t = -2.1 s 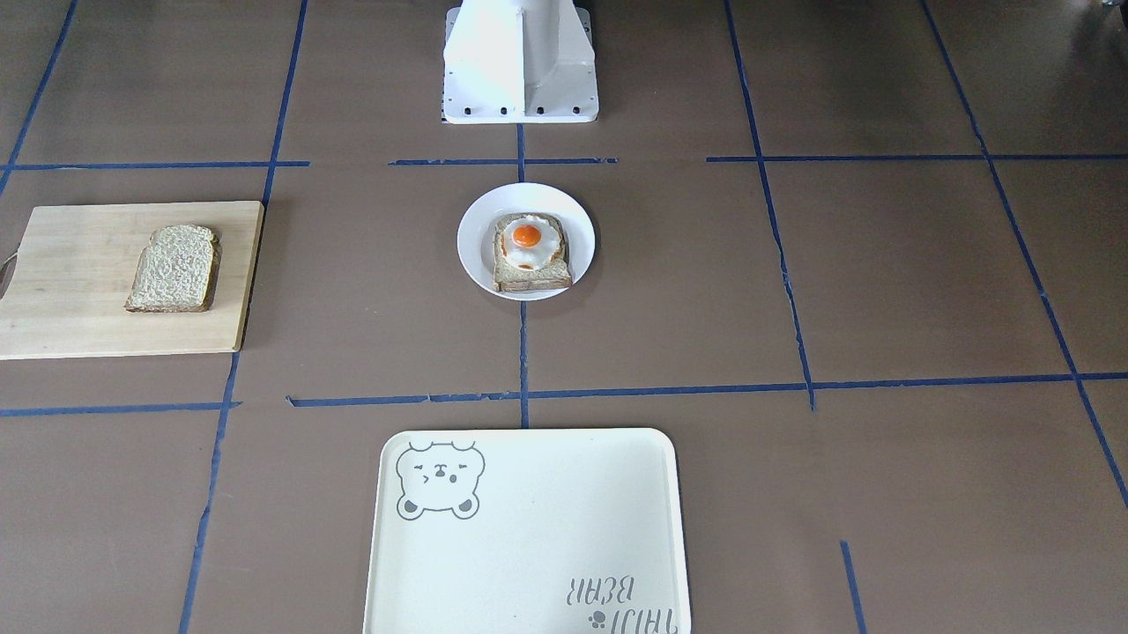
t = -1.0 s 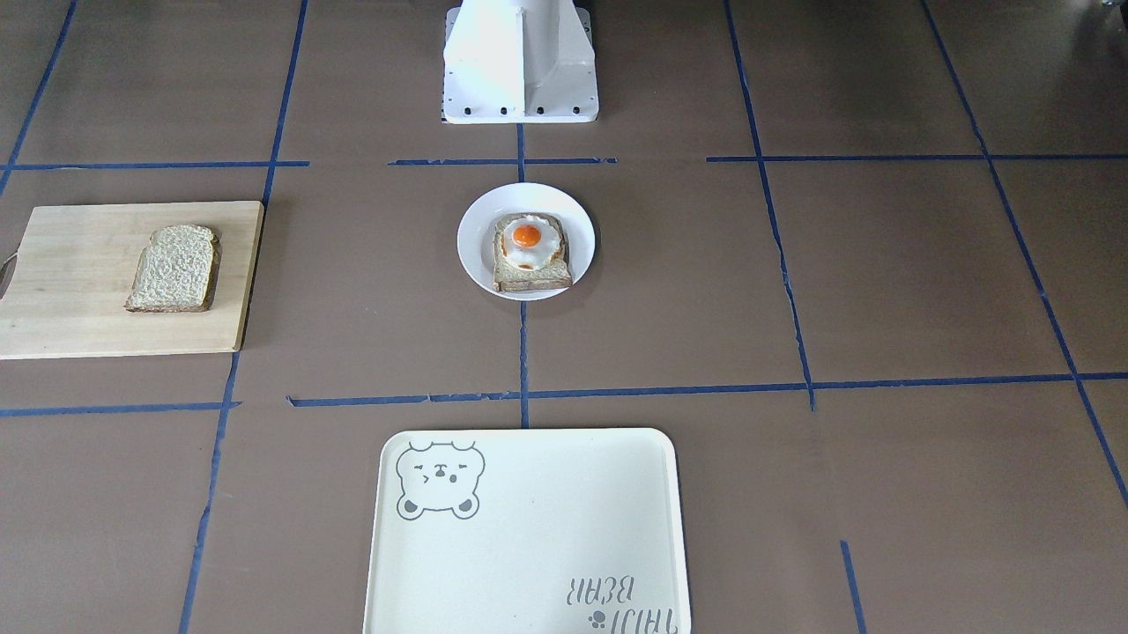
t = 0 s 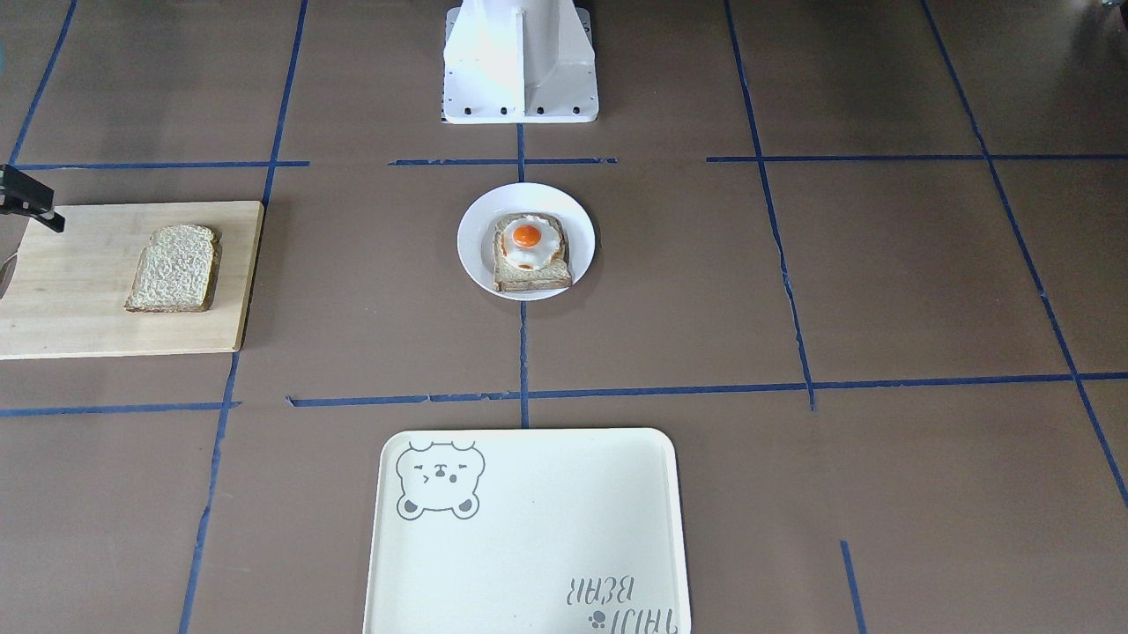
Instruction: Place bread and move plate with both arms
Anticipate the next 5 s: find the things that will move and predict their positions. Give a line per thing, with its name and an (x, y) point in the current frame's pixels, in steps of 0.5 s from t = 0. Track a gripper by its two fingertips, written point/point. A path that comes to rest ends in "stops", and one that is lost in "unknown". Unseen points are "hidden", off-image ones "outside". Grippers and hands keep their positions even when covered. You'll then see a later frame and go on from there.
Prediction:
plain bread slice: (175, 268) (175, 268) (175, 268) (175, 268) (175, 268) (175, 268) (174, 268) (172, 268) (207, 258) (257, 244) (314, 233)
robot's right gripper: (61, 226)/outside (129, 250)/(72, 260) (153, 264)/(104, 269) (167, 269)/(119, 272) (164, 269)/(122, 271) (160, 269)/(124, 271) (159, 270)/(126, 271) (157, 270)/(135, 271) (154, 264)/(151, 264) (190, 235)/(188, 236) (295, 223)/(293, 224)

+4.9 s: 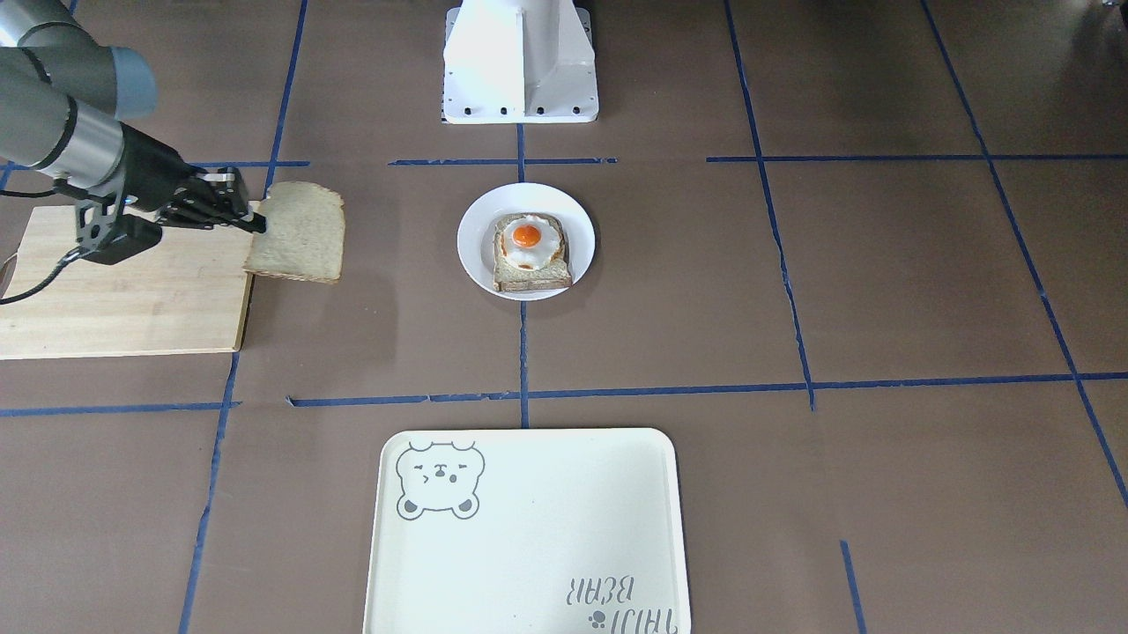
plain bread slice: (298, 232) (381, 236) (464, 239) (530, 241) stops
robot's left gripper: outside outside outside outside outside outside outside outside outside/(1120, 179) (1031, 222)/(980, 209) (818, 229)/(770, 218)
robot's right gripper: (265, 226)/(263, 227) (422, 212)/(421, 213) (493, 228)/(491, 229) (501, 238)/(499, 239) (497, 231)/(495, 232) (497, 235)/(495, 237) (499, 240)/(497, 241) (505, 239)/(489, 247) (496, 217)/(447, 243) (385, 205)/(330, 220) (295, 226)/(240, 230)

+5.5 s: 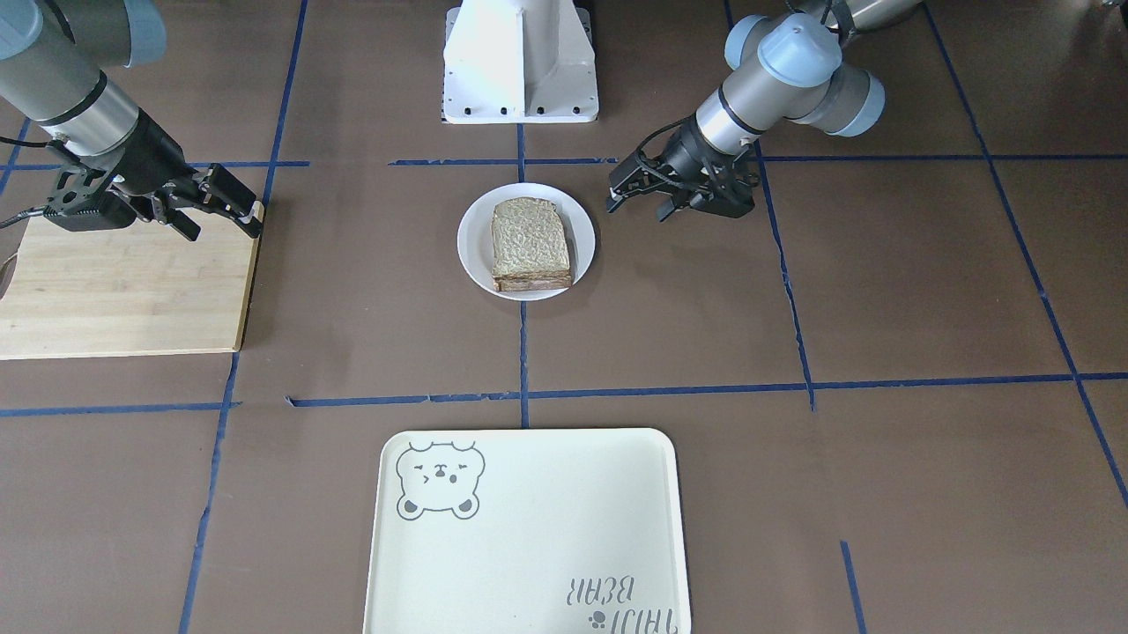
robot's left gripper: (658, 219)/(613, 210) (622, 230)/(586, 218) (613, 238)/(585, 220) (605, 242)/(578, 225) (597, 245)/(572, 232) (587, 245)/(569, 236) (581, 240)/(567, 233) (579, 239)/(567, 233) (574, 238)/(565, 234) (566, 232)/(562, 230) (553, 219)/(552, 218)

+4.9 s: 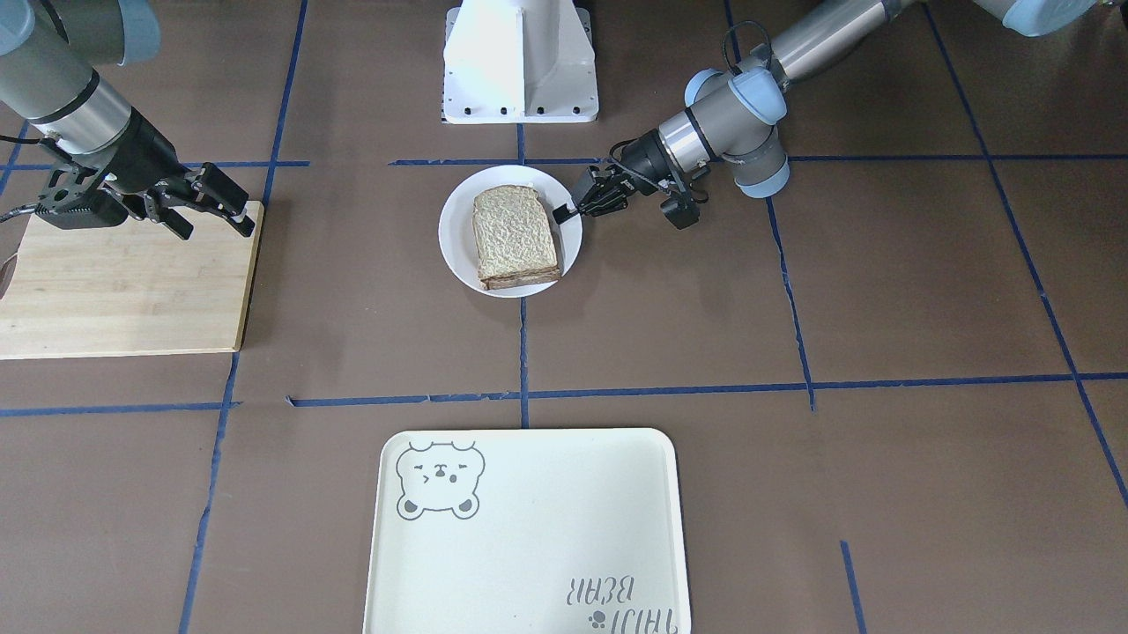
plain bread slice: (515, 232) (522, 318) (528, 403) (536, 481) (545, 525) (551, 545) stops
round white plate: (509, 231) (515, 314) (521, 397) (527, 471) (538, 513) (544, 533) stops
bread slice with fried egg: (516, 245) (523, 329) (530, 413) (538, 489) (547, 530) (552, 548) stops
robot's left gripper: (555, 221)/(554, 220) (556, 237)/(555, 236) (560, 317)/(558, 317) (574, 439)/(572, 440) (580, 483)/(578, 484) (582, 492)/(580, 493) (583, 488)/(581, 490) (593, 481)/(582, 489) (624, 480)/(613, 488) (710, 447)/(692, 452) (884, 450)/(858, 449)
robot's right gripper: (249, 232)/(192, 234) (243, 226)/(187, 229) (231, 217)/(174, 220) (209, 205)/(154, 207) (204, 202)/(149, 204) (202, 203)/(148, 204) (203, 202)/(148, 204) (203, 200)/(148, 202) (201, 199)/(146, 201) (179, 201)/(124, 203) (127, 212)/(68, 216)

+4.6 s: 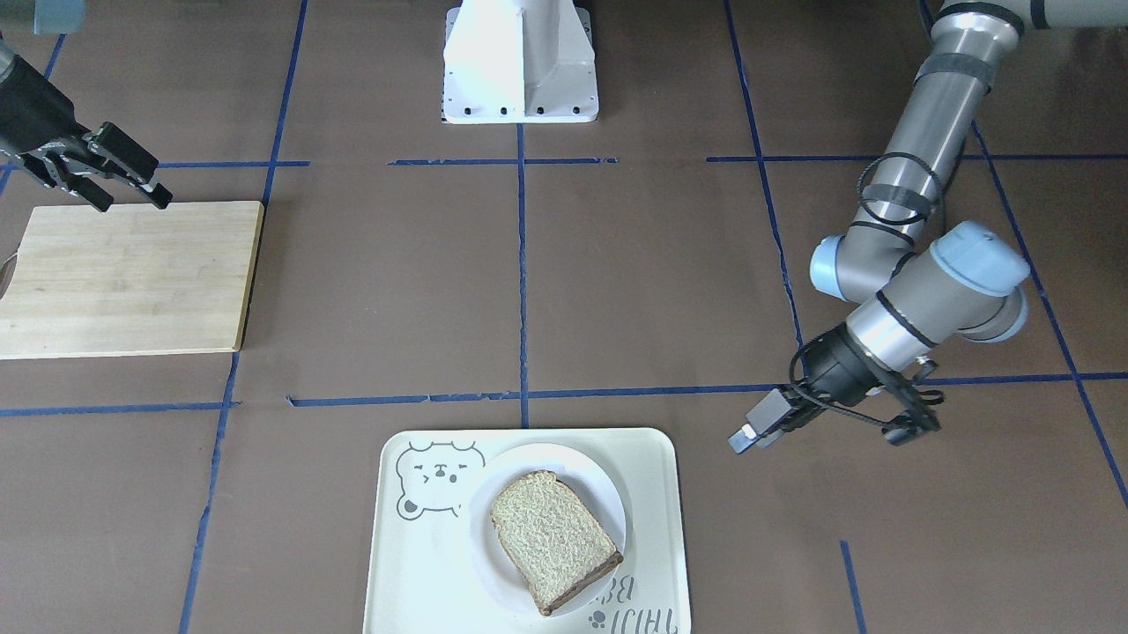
robot's left gripper: (749, 444)/(728, 448) (931, 457)/(901, 454) (1105, 444)/(1055, 437) outside outside outside outside outside outside outside outside
robot's right gripper: (167, 203)/(112, 206) (115, 214)/(55, 218) (36, 215)/outside outside outside outside outside outside stops

